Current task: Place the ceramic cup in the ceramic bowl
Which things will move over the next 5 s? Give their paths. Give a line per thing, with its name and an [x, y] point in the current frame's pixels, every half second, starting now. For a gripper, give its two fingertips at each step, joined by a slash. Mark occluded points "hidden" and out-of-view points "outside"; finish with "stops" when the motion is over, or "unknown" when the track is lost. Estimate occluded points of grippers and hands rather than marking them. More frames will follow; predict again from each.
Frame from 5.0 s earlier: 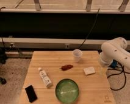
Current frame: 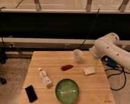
robot's right gripper: [93, 65]/[89, 51] [92, 64]/[88, 50] [90, 63]/[86, 50] [89, 62]/[84, 49] [88, 62]/[83, 49] [86, 61]/[81, 48] [85, 61]/[79, 48] [84, 61]/[78, 48] [83, 61]/[77, 49] [82, 61]/[76, 49] [81, 61]/[76, 50]

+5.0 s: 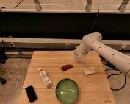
robot's right gripper: [81, 61]/[76, 50] [80, 61]/[75, 50] [80, 62]/[75, 50] [79, 62]/[75, 51] [79, 63]/[75, 52] [79, 63]/[75, 52] [79, 64]/[75, 53] [79, 64]/[75, 53] stops

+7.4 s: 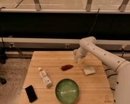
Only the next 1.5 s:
robot's right gripper: [78, 64]/[76, 57] [76, 61]/[76, 60] stops

